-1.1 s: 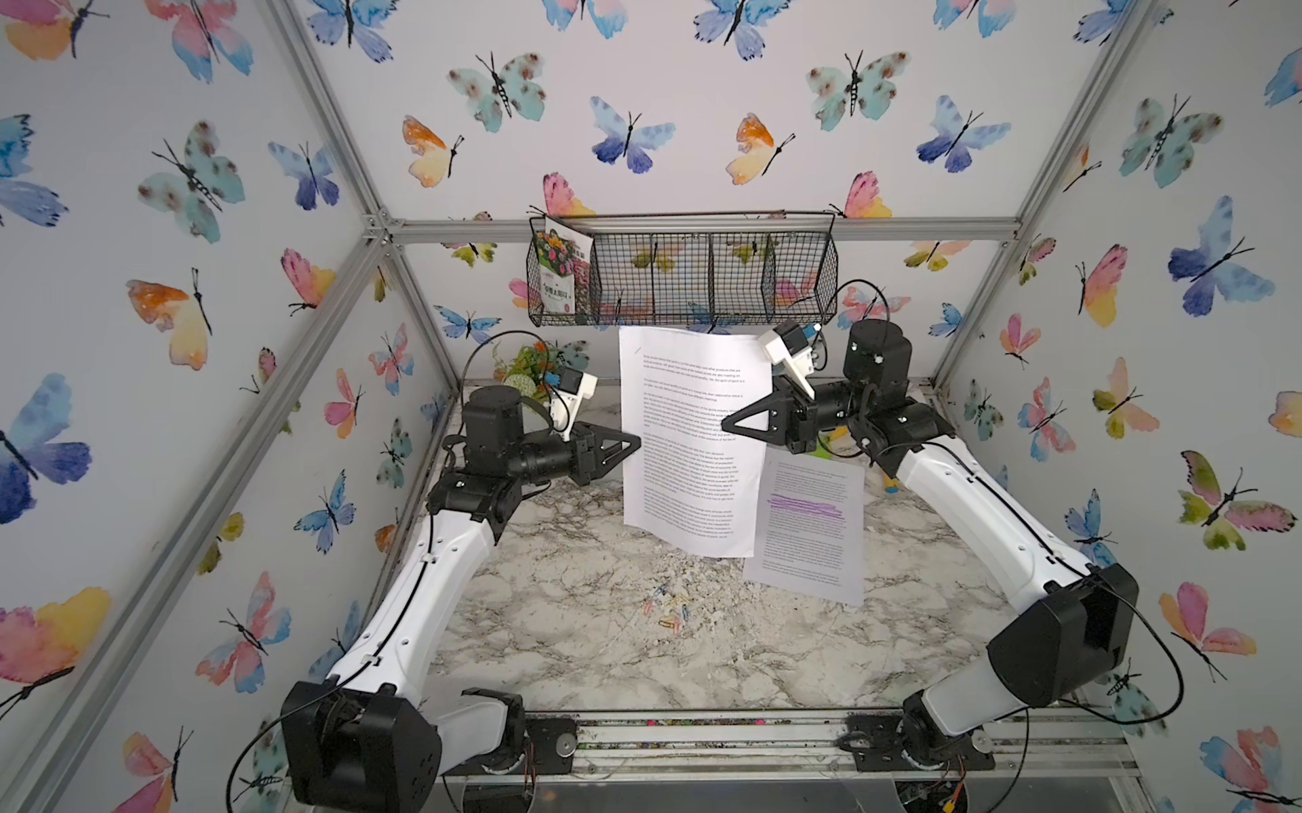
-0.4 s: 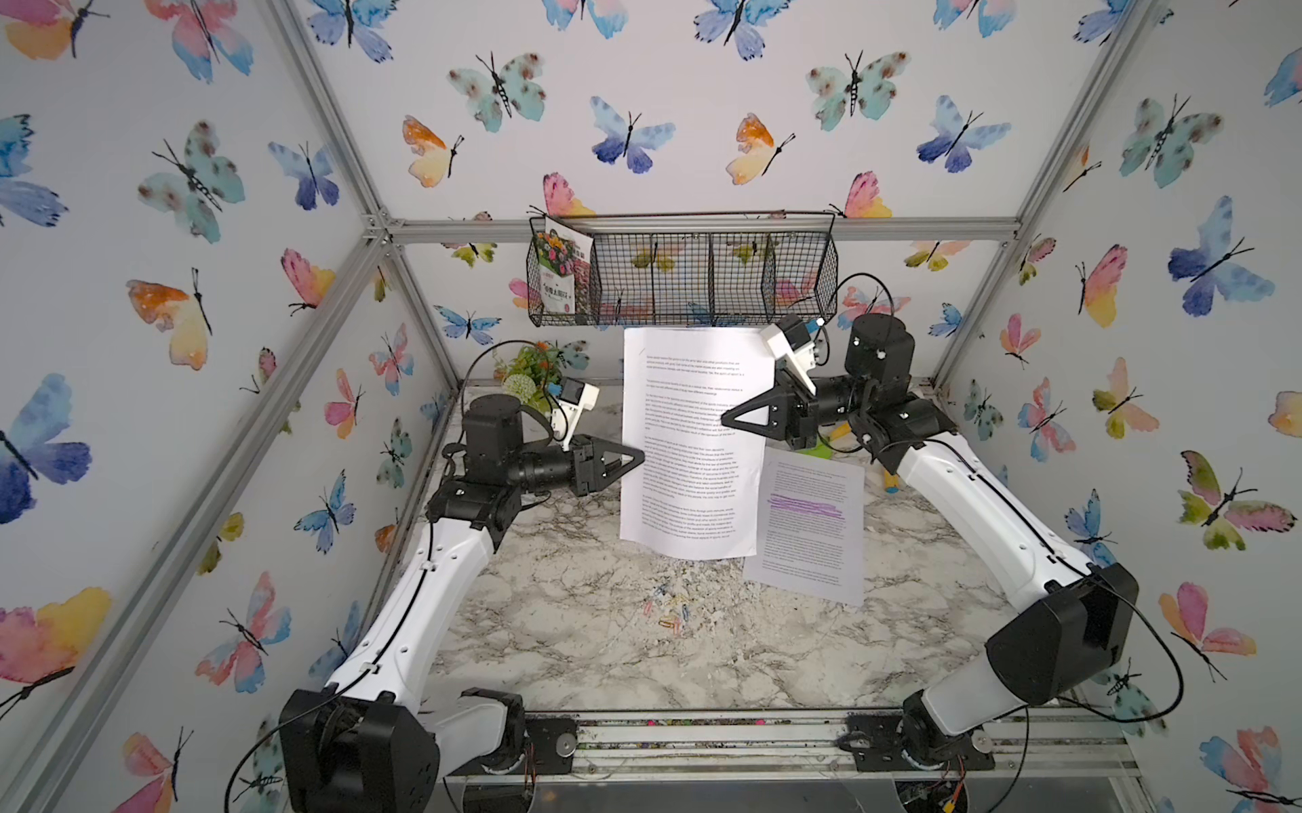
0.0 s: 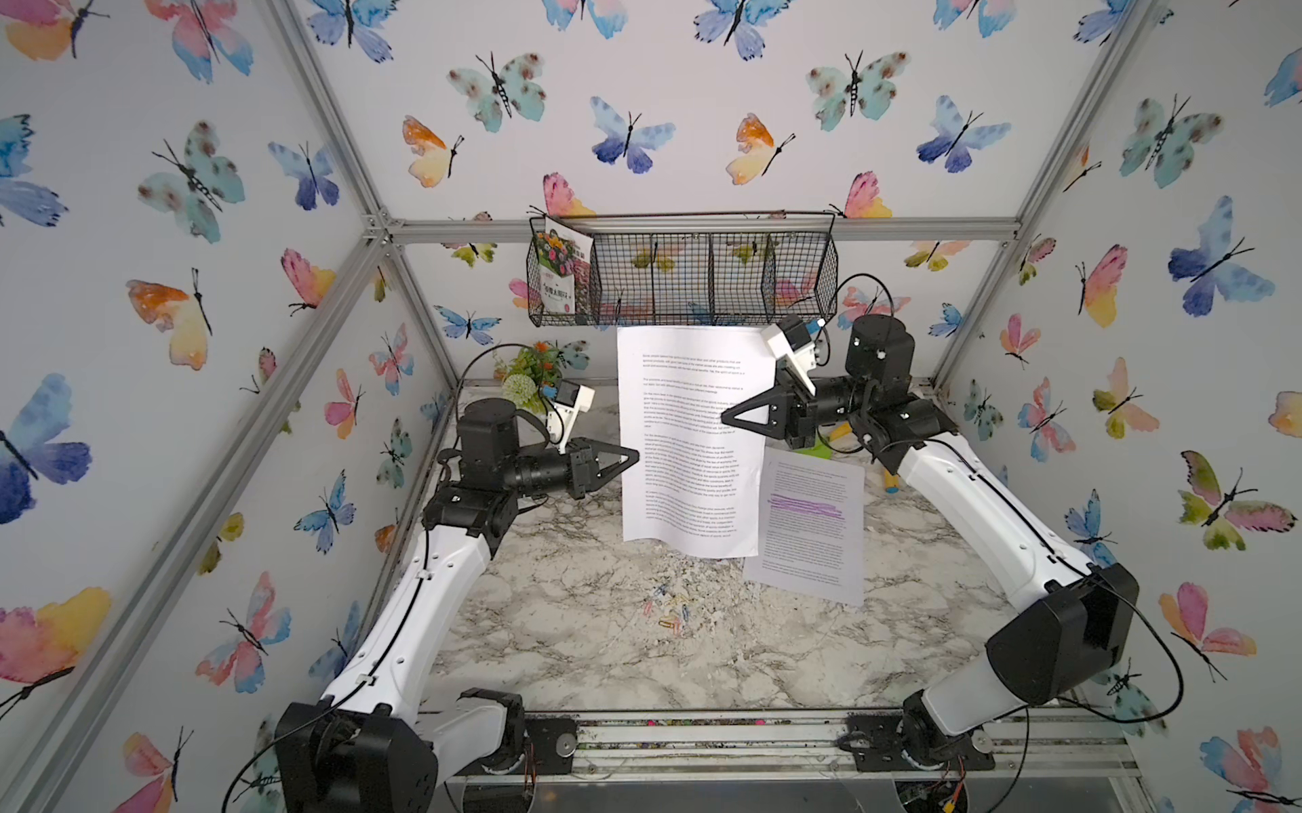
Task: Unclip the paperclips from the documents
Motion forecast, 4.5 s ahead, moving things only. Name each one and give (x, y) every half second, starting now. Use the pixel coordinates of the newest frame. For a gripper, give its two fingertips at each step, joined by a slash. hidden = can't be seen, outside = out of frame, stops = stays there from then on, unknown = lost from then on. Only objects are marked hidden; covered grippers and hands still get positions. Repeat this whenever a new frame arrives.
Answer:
plain printed white document: (694, 441) (740, 411) (743, 425) (748, 433) (685, 457) (568, 503) stops
small paperclip: (631, 457) (610, 470) (651, 577) (650, 598) stops
robot's left gripper: (634, 454)/(635, 454) (611, 470)/(613, 470) (650, 577)/(652, 577) (631, 586)/(656, 584) (568, 471)/(595, 464) (542, 449)/(573, 442) (525, 451)/(579, 437) (496, 481)/(552, 468) (504, 522)/(556, 518) (502, 504)/(554, 502)
robot's right gripper: (723, 417)/(722, 416) (772, 402)/(772, 401) (772, 416)/(772, 415) (775, 429)/(775, 428) (654, 442)/(654, 441) (590, 463)/(591, 463) (596, 467)/(629, 469) (763, 415)/(808, 413) (836, 491)/(885, 490) (842, 496)/(892, 494)

